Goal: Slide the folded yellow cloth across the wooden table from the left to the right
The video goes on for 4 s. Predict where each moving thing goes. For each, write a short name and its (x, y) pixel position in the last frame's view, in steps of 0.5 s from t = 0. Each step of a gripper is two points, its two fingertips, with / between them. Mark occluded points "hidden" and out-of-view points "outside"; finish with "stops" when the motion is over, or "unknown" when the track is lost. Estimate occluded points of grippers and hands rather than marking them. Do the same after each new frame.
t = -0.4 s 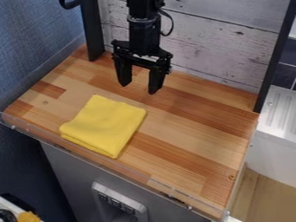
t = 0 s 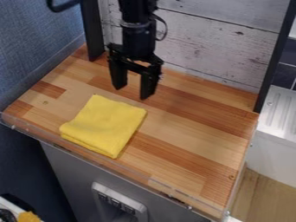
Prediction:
folded yellow cloth: (105, 125) (105, 125) (105, 125) (105, 125) (105, 125) (121, 126) (149, 123) (171, 121) (180, 123)
black robot gripper: (118, 89)/(144, 99) (111, 95)/(128, 103) (103, 100)/(112, 107) (98, 109)/(99, 114) (98, 118)/(99, 122) (116, 125)/(119, 127) (145, 124)/(149, 126) (166, 123)/(170, 125) (175, 125)/(179, 126)

